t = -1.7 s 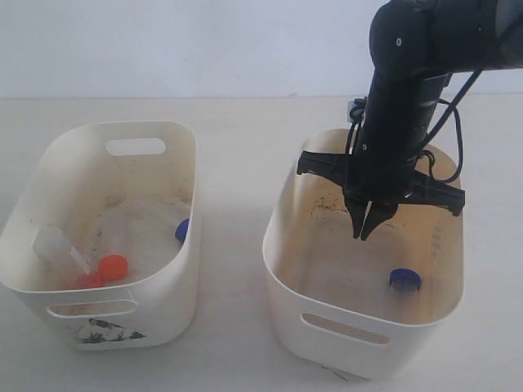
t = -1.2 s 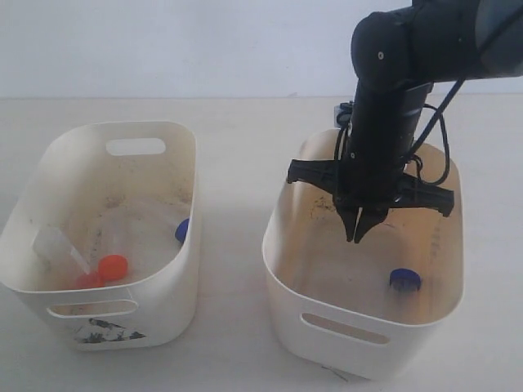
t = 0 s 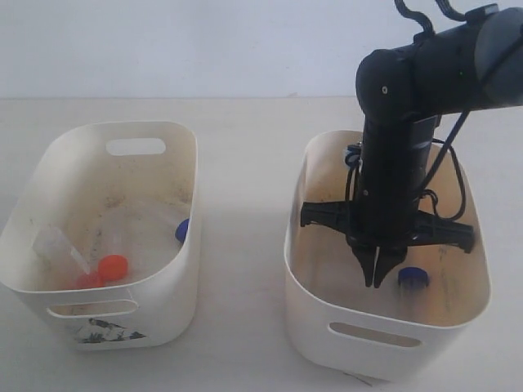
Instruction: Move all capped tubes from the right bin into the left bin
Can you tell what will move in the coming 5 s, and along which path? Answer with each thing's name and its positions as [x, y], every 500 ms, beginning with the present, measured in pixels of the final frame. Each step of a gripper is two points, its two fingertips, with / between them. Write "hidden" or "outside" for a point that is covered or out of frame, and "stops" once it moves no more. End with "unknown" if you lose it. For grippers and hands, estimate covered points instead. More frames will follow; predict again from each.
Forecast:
clear tube with blue cap: [414, 299] [420, 297] [425, 296] [430, 295] [431, 295] [419, 294] [406, 294] [404, 272] [351, 155] [215, 121] [141, 208]
cream plastic bin: [387, 256] [396, 256] [405, 256] [412, 257] stops
robot's right gripper: [375, 280]/[376, 280] [374, 285]/[376, 285] [346, 294]/[427, 302] [376, 299]/[458, 301] [379, 312]/[456, 309] [383, 308]/[451, 301] [395, 304]/[425, 301] [384, 281]/[415, 279] [374, 130]/[410, 131] [146, 72]/[182, 71] [78, 139]/[129, 125]

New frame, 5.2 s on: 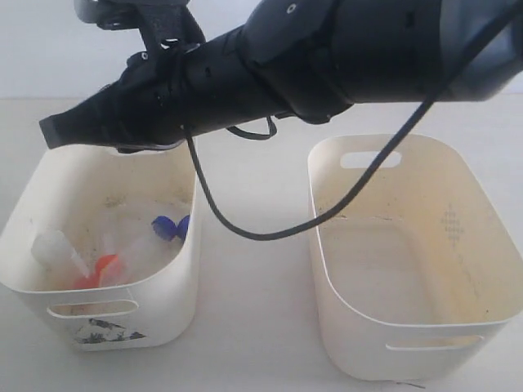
clear tube with blue cap: [137, 252] [150, 270] stops
robot's right gripper: [90, 129]/[108, 125] [117, 84]/[118, 84] [344, 110]/[344, 110] [430, 7]/[431, 7] outside outside outside outside outside outside outside

